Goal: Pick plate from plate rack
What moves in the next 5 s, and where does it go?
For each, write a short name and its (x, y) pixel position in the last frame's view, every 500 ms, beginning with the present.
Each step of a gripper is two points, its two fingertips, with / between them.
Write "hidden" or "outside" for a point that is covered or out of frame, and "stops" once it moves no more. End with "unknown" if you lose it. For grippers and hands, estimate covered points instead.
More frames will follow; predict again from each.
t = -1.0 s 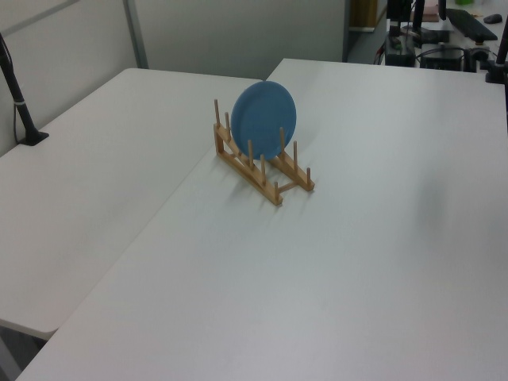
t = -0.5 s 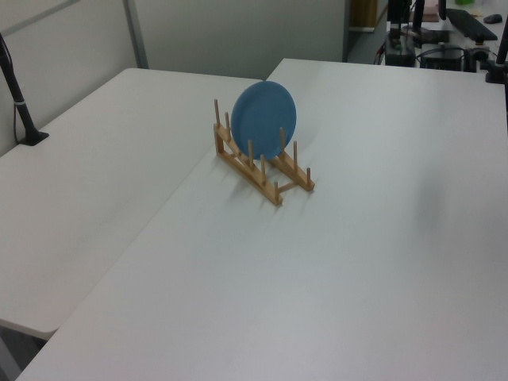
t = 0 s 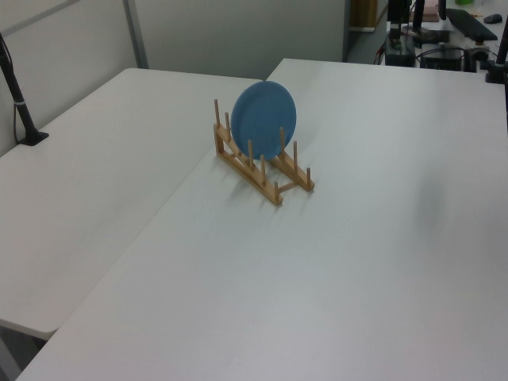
gripper: (404, 23)/(395, 38) (400, 24)/(392, 39) (380, 29)/(371, 44) (351, 39)/(342, 55) (320, 55)/(311, 71) (294, 82)/(288, 93) (288, 92)/(284, 100) (286, 94)/(282, 102) (282, 96)/(281, 100) (282, 97)/(281, 98) (282, 93)/(282, 94)

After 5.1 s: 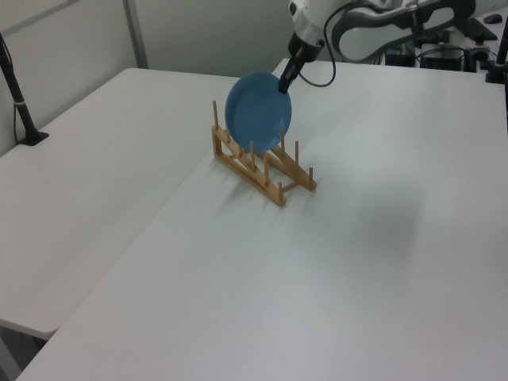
blue plate: (258, 113) (276, 92) (309, 93) (356, 118) (390, 151) (400, 173) (397, 183) stops
gripper: (283, 90)/(282, 91) (303, 67)/(302, 68) (326, 71)/(325, 72) (368, 98)/(368, 99) (390, 134)/(391, 135) (395, 150)/(397, 152) (387, 138)/(394, 145) (375, 110)/(379, 125) (377, 78)/(374, 95) (379, 62)/(369, 79) (378, 57)/(366, 73)

